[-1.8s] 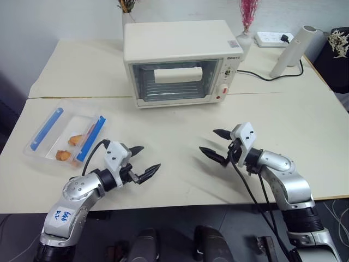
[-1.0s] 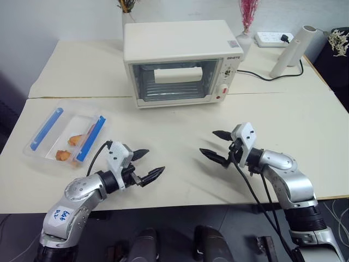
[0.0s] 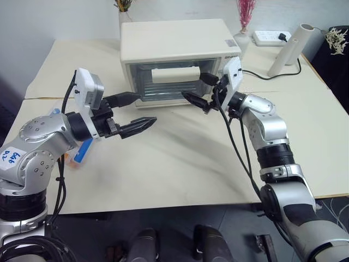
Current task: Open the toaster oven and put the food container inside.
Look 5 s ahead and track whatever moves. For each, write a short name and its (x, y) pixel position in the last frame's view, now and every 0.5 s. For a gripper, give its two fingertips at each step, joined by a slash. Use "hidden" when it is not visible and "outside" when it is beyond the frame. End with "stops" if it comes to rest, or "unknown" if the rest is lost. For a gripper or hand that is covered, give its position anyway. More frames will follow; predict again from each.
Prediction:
glass toaster oven door with white handle: (173, 82) (170, 86) (168, 89) (171, 94) (174, 101) (176, 115) (178, 123) stops
clear food container with blue clips: (64, 136) (59, 139) (58, 140) (60, 138) (62, 137) (65, 136) (68, 134) (69, 133) (69, 133) (75, 132) (101, 121)
left gripper: (141, 96)/(157, 118) (120, 55)/(142, 75) (136, 51)/(142, 59) (143, 69)/(146, 74) (148, 88)/(150, 92) (148, 103)/(152, 109) (112, 116)/(130, 121) (47, 143)/(75, 141) (40, 152)/(59, 153) (59, 148)/(67, 149) (78, 128)/(81, 129)
right gripper: (198, 75)/(181, 93) (195, 82)/(177, 101) (194, 88)/(177, 107) (204, 95)/(188, 114) (221, 104)/(205, 121) (226, 101)/(211, 123) (224, 103)/(214, 128) (214, 104)/(208, 130) (215, 103)/(208, 129) (222, 102)/(213, 128) (237, 104)/(226, 127)

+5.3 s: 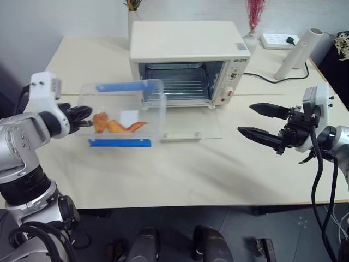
glass toaster oven door with white handle: (181, 123) (181, 123) (181, 123) (181, 123) (181, 123) (180, 123) (178, 123) (173, 123) (171, 123) (172, 123) (172, 105)
clear food container with blue clips: (122, 112) (179, 116) (180, 114) (179, 116) (178, 118) (178, 115) (175, 105) (168, 88) (166, 81) stops
left gripper: (91, 109)/(92, 112) (148, 110)/(149, 114) (155, 102)/(155, 105) (150, 120)/(151, 123) (141, 142)/(142, 145) (154, 142)/(155, 144) (164, 121)/(164, 123) (163, 93)/(164, 96) (142, 88)/(144, 100) (111, 103)/(113, 130) (97, 89)/(104, 115)
right gripper: (249, 106)/(237, 128) (263, 108)/(247, 130) (266, 109)/(248, 129) (246, 123)/(235, 137) (222, 142)/(220, 147) (202, 141)/(201, 143) (197, 122)/(196, 124) (195, 101)/(195, 103) (200, 111)/(199, 113) (207, 146)/(207, 148) (229, 117)/(223, 125)

